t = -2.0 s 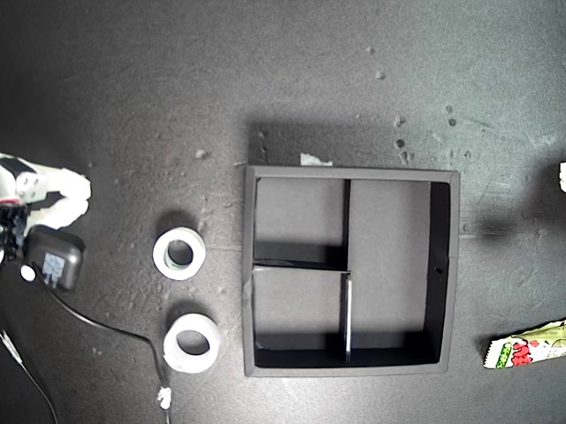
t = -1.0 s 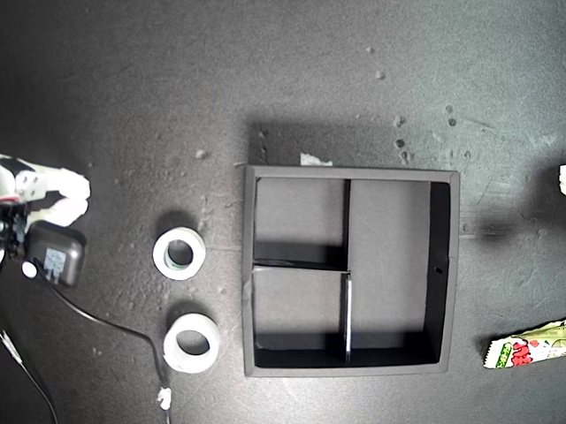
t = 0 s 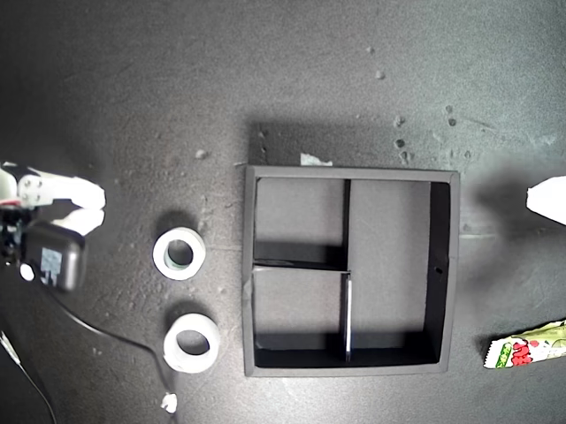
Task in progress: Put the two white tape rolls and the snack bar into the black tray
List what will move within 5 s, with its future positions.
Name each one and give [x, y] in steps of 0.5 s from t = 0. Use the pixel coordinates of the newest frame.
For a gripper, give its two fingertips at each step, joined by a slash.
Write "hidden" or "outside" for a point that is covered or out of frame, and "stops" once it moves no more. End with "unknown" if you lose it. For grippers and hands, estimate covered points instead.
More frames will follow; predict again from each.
thick white tape roll: [180, 254] [180, 254] [180, 254] [180, 254] [180, 254] [180, 254] [180, 252] [180, 249] [181, 246] [169, 258] [165, 254]
robot's left gripper: [90, 213]/[90, 213] [129, 243]/[130, 242] [138, 255]/[141, 237] [167, 279]/[177, 261] [161, 296]/[169, 279] [171, 294]/[178, 278] [175, 287]/[183, 270] [170, 278]/[177, 262] [169, 269]/[170, 266] [173, 274]/[174, 271] [165, 274]/[166, 272]
robot's right gripper: [523, 200]/[523, 199] [517, 191]/[517, 190] [542, 199]/[542, 198] outside outside outside outside/[564, 299] outside/[563, 299] [564, 334]/[559, 312] [552, 379]/[544, 343] [564, 399]/[549, 364]

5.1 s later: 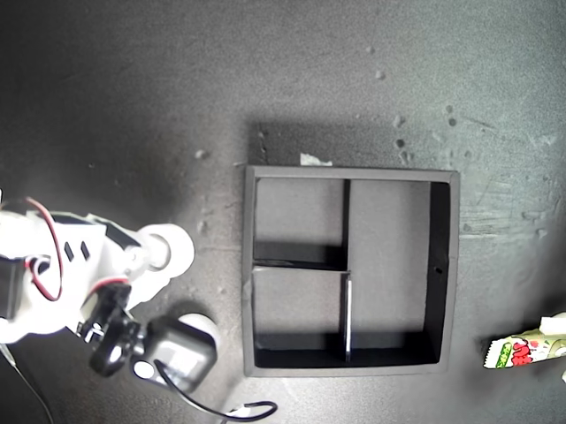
thick white tape roll: [165, 252] [182, 273] [196, 296] [193, 287] [223, 274] [273, 278] [282, 300] [294, 321] [306, 332] [298, 334] [298, 334]
colorful wrapped snack bar: [559, 342] [561, 335] [562, 313] [563, 194] [557, 205] [528, 240] [481, 249] [443, 258] [437, 267] [421, 269] [404, 264]
robot's left gripper: [166, 271]/[167, 268] [182, 290]/[183, 287] [195, 311]/[196, 308] [189, 304]/[190, 302] [203, 301]/[205, 299] [281, 310]/[283, 308] [272, 349]/[274, 347] [277, 339]/[280, 335] [293, 352]/[312, 331] [275, 353]/[290, 328] [135, 306]/[139, 278]
robot's right gripper: outside/[552, 357] outside/[564, 334] [555, 328]/[555, 323] [547, 220]/[547, 216] outside [525, 234]/[523, 232] [435, 274]/[432, 273] [428, 271]/[425, 269] [423, 280]/[420, 278] [410, 285]/[407, 283] [424, 287]/[376, 270]

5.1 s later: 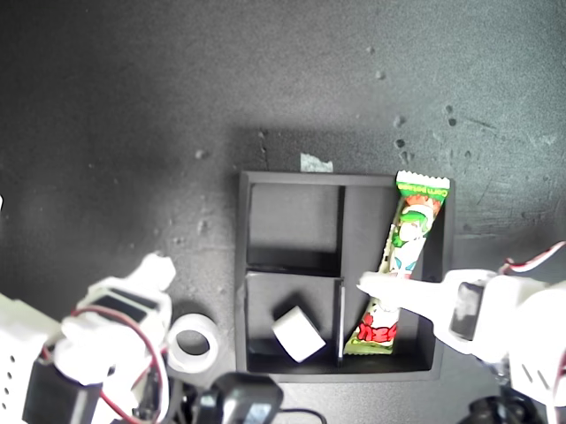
thin white tape roll: [192, 343] [187, 341] [181, 339] [176, 337] [215, 305] [254, 272] [294, 239] stops
robot's left gripper: [148, 317]/[154, 286] [167, 414]/[175, 385] [188, 382]/[196, 354] [185, 356]/[185, 354] [250, 341]/[251, 338] [282, 264]/[283, 261] [276, 277]/[286, 255] [173, 188]/[173, 185] [78, 190]/[78, 190] [92, 210]/[93, 210] [97, 216]/[97, 216]
robot's right gripper: [434, 295]/[380, 278] [549, 256]/[535, 218] [558, 297]/[557, 294] outside outside outside outside outside outside outside [535, 192]/[535, 192]

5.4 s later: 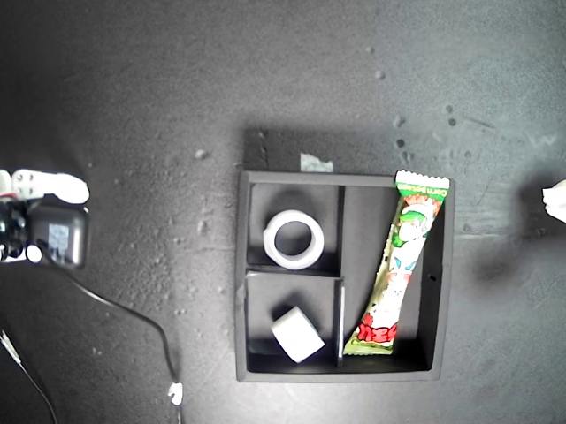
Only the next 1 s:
robot's right gripper: [541, 208]/[540, 205] [557, 199]/[557, 198] [557, 199]/[557, 198]

